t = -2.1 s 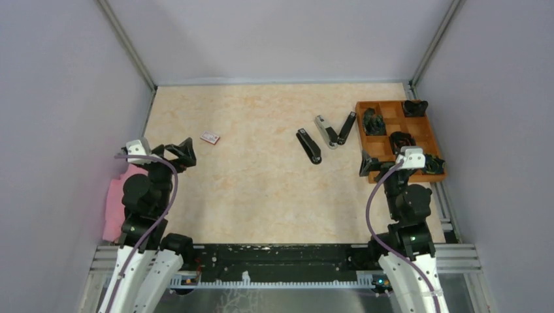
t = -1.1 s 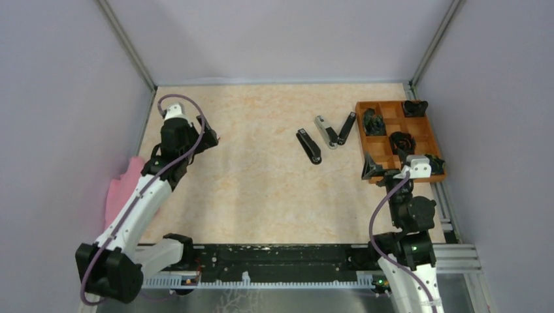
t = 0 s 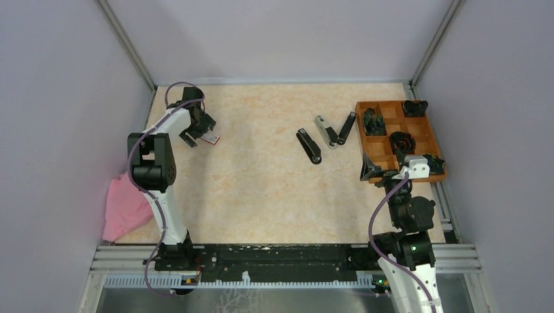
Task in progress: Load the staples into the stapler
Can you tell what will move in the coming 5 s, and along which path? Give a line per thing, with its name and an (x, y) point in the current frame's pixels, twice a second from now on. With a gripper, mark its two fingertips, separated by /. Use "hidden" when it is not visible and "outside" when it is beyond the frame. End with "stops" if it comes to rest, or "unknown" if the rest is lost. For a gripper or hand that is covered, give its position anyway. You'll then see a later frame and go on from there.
small white and red staple box: (210, 138) (210, 138) (209, 140) (210, 155) (231, 176) (241, 181) (244, 177) (241, 174) (242, 174) (249, 174) (264, 177)
robot's left gripper: (196, 144)/(210, 130) (199, 142)/(211, 130) (200, 144)/(209, 136) (203, 156)/(211, 149) (224, 177)/(233, 172) (237, 189)/(251, 182) (255, 178)/(270, 170) (242, 167)/(260, 159) (228, 171)/(244, 162) (240, 171)/(254, 164) (254, 175)/(269, 169)
robot's right gripper: (365, 151)/(396, 149) (365, 151)/(396, 149) (364, 152)/(395, 149) (364, 152)/(395, 149) (364, 153)/(395, 150) (363, 154)/(394, 150) (361, 155)/(392, 150) (349, 157)/(377, 150) (344, 160)/(371, 151) (336, 162)/(360, 151) (315, 169)/(334, 155)

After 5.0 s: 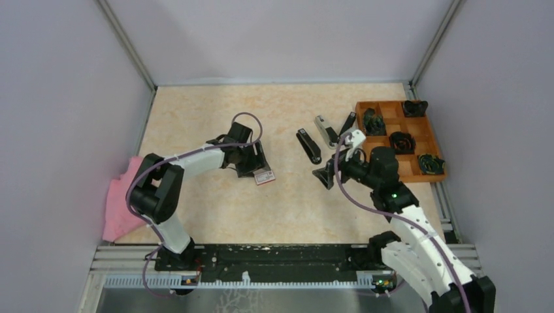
robot's left gripper: (254, 175)/(269, 169) (243, 180)/(257, 171) (238, 182)/(250, 173) (240, 181)/(250, 172) (243, 181)/(251, 173) (248, 181)/(253, 175) (251, 182)/(254, 179) (255, 182)/(256, 180) (258, 181)/(260, 179) stops
robot's right gripper: (313, 170)/(331, 155) (289, 173)/(298, 151) (270, 178)/(269, 155) (265, 184)/(262, 166) (266, 185)/(264, 171) (265, 185)/(263, 174) (267, 186)/(266, 176) (267, 186)/(267, 176) (267, 186)/(267, 176) (267, 187)/(266, 177) (264, 190)/(263, 180)

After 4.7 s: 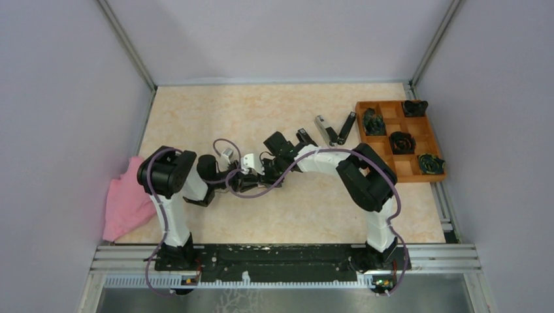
small white and red staple box: (265, 181) (264, 182) (263, 182) (263, 180) hidden (259, 177) (259, 177) (258, 177) (254, 179) (251, 181) (250, 182)
robot's left gripper: (261, 182)/(263, 180) (263, 183)/(264, 179) (260, 182)/(262, 178) (240, 177)/(247, 169) (225, 180)/(236, 169) (235, 182)/(248, 171) (247, 184)/(260, 172) (250, 183)/(263, 171) (248, 185)/(261, 174) (246, 187)/(258, 177) (246, 187)/(256, 179)
robot's right gripper: (266, 188)/(265, 178) (264, 190)/(262, 180) (263, 189)/(263, 180) (261, 186)/(262, 176) (253, 183)/(258, 169) (269, 184)/(276, 167) (273, 188)/(278, 171) (272, 191)/(275, 177) (265, 194)/(268, 183) stops

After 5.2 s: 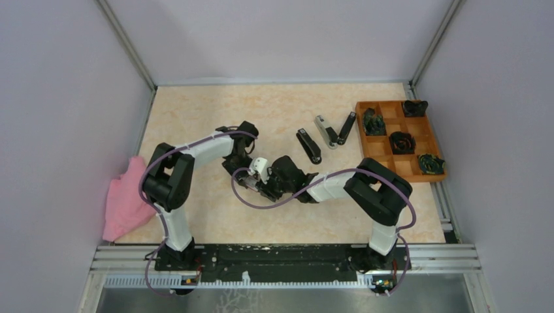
small white and red staple box: (250, 182) (250, 182) (242, 181) stops
inner tray of silver staples: hidden (257, 187) (264, 191) (268, 190) stops
black stapler: (309, 146) (309, 146) (309, 146) (309, 146) (309, 146) (309, 146) (309, 146) (301, 146) (291, 145) (281, 144) (276, 145)
robot's left gripper: (246, 187)/(255, 179) (245, 186)/(254, 179) (233, 185)/(241, 177) (227, 183)/(240, 171) (216, 172)/(235, 157) (208, 163)/(228, 155) (221, 168)/(239, 164) (233, 172)/(249, 167) (247, 171)/(260, 166) (261, 167)/(272, 164) (271, 164)/(278, 163)
robot's right gripper: (261, 194)/(265, 186) (264, 195)/(267, 187) (270, 199)/(273, 191) (276, 195)/(281, 183) (283, 180)/(296, 163) (297, 150)/(315, 138) (305, 152)/(318, 145) (306, 151)/(311, 149) (293, 150)/(299, 148) (281, 149)/(287, 148) (277, 150)/(283, 149)

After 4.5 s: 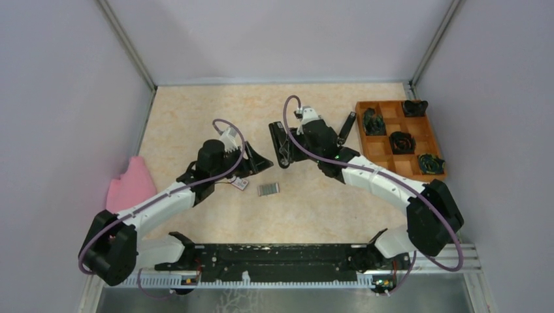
black stapler: (280, 144) (276, 146) (273, 147) (274, 149) (278, 152) (282, 155) (292, 157) (290, 155) (283, 152) (280, 147) (280, 146)
robot's left gripper: (262, 166)/(272, 163) (272, 164)/(278, 163) (277, 160)/(277, 160) (273, 160)/(274, 160) (267, 162)/(268, 162) (270, 181)/(271, 181) (283, 187)/(283, 187) (284, 183)/(284, 183) (281, 178)/(281, 178) (282, 173)/(282, 173) (283, 171)/(283, 171)
robot's right gripper: (281, 149)/(287, 148) (277, 150)/(283, 149) (272, 153)/(278, 152) (276, 153)/(281, 152) (286, 136)/(291, 135) (293, 120)/(298, 119) (294, 117)/(299, 117) (294, 108)/(309, 108) (292, 115)/(309, 115) (280, 142)/(295, 143) (279, 144)/(289, 146)

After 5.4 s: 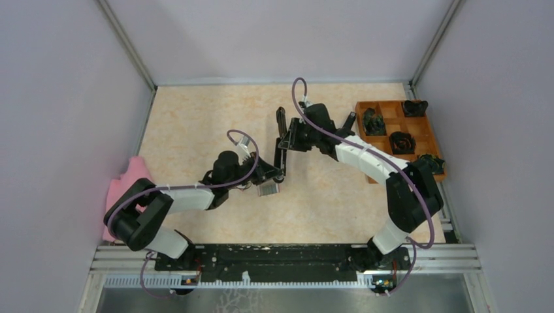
black stapler: (280, 146) (287, 148) (294, 151) stops
grey and black stapler: hidden hidden hidden (326, 131) hidden (326, 131) (326, 131) (322, 132) (314, 134) (305, 135) (294, 141)
robot's left gripper: (283, 171)/(283, 171) (280, 169)/(285, 167) (260, 168)/(271, 162) (238, 167)/(253, 160) (232, 170)/(248, 163) (232, 174)/(248, 167) (235, 176)/(251, 171) (239, 178)/(254, 174) (248, 177)/(260, 172) (259, 171)/(269, 166) (272, 161)/(280, 158)
robot's right gripper: (280, 146)/(284, 147) (283, 145)/(288, 145) (294, 148)/(298, 148) (292, 153)/(297, 152) (286, 148)/(303, 144) (317, 130)/(335, 126) (318, 131)/(332, 127) (322, 135)/(328, 134) (314, 137)/(320, 136) (305, 134)/(311, 134) (289, 143)/(295, 143)

